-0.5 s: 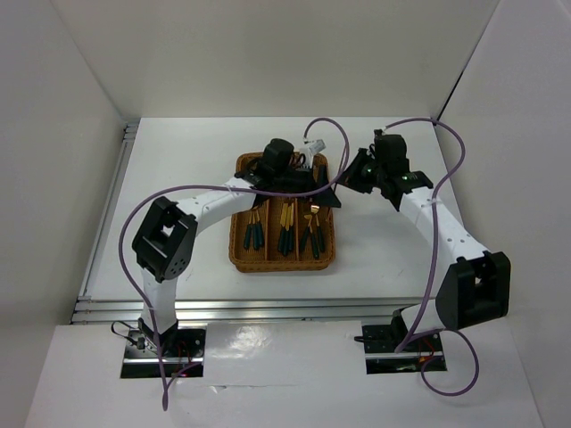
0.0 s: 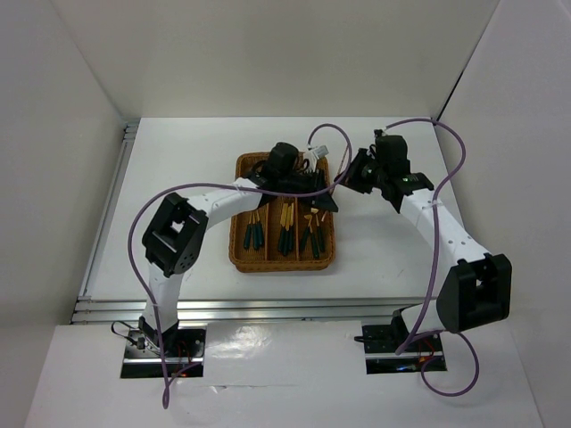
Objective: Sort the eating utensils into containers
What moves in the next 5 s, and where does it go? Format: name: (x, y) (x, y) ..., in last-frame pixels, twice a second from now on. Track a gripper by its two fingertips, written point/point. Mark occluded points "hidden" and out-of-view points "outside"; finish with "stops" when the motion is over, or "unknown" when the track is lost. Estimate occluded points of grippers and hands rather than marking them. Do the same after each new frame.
thin copper chopstick: (335, 184) (323, 167) (311, 150) (292, 158) (285, 168) (286, 174) (286, 172) (283, 168) (282, 166) (284, 169) (285, 170)
robot's left gripper: (337, 210)/(338, 210) (337, 205)/(338, 205) (305, 180)/(307, 180) (270, 178)/(271, 180) (259, 175)/(260, 176) (259, 168)/(259, 170) (259, 164)/(259, 171) (261, 158)/(263, 168) (256, 150)/(260, 157) (263, 165)/(266, 172) (267, 168)/(270, 175)
robot's right gripper: (337, 180)/(337, 180) (335, 180)/(347, 187) (353, 162)/(375, 175) (358, 162)/(382, 175) (360, 160)/(384, 173) (358, 161)/(382, 174) (358, 161)/(382, 174) (357, 161)/(381, 174) (357, 165)/(380, 178) (358, 166)/(381, 180) (359, 168)/(383, 182)

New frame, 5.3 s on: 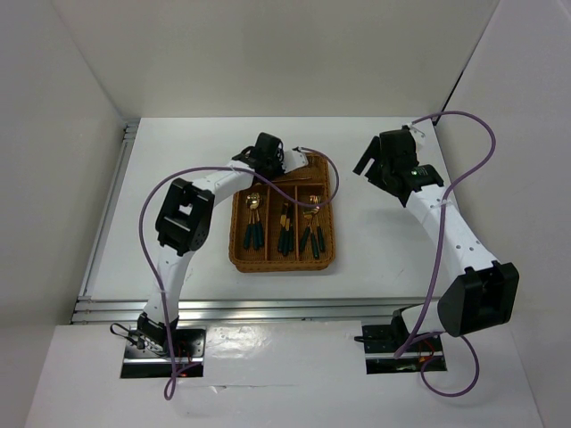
robot's left gripper: (268, 168)/(270, 174) (271, 173)/(271, 173) (277, 168)/(278, 170) (270, 164)/(273, 172) (267, 158)/(271, 166) (267, 160)/(271, 169) (268, 161)/(270, 166) (272, 168)/(273, 171) (279, 172)/(280, 174) (272, 151)/(283, 174) (267, 140)/(284, 160)

